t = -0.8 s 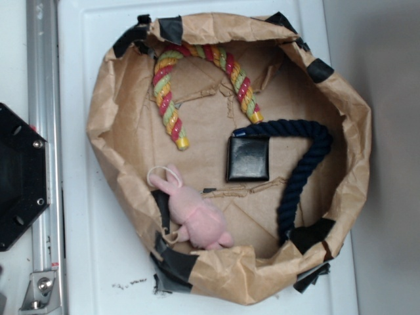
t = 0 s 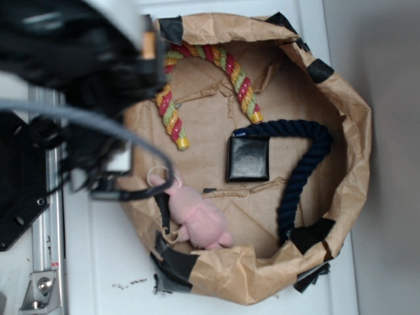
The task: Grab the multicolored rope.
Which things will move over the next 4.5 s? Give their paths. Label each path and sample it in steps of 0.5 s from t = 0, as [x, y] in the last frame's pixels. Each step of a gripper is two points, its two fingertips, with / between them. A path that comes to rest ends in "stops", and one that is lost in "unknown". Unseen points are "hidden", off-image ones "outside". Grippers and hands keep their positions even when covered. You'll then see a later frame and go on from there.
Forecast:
multicolored rope: [202, 89] [202, 89] [202, 89] [202, 89] [203, 89] [203, 89] [204, 89] [202, 90] [189, 95] [188, 117]
black robot gripper: [89, 172]/[125, 144] [121, 158]/[163, 134] [154, 144]/[202, 123] [183, 132]/[235, 112] [195, 124]/[243, 104] [206, 116]/[251, 95] [218, 108]/[259, 87] [229, 101]/[247, 91] [216, 106]/[234, 95] [205, 135]/[222, 123]

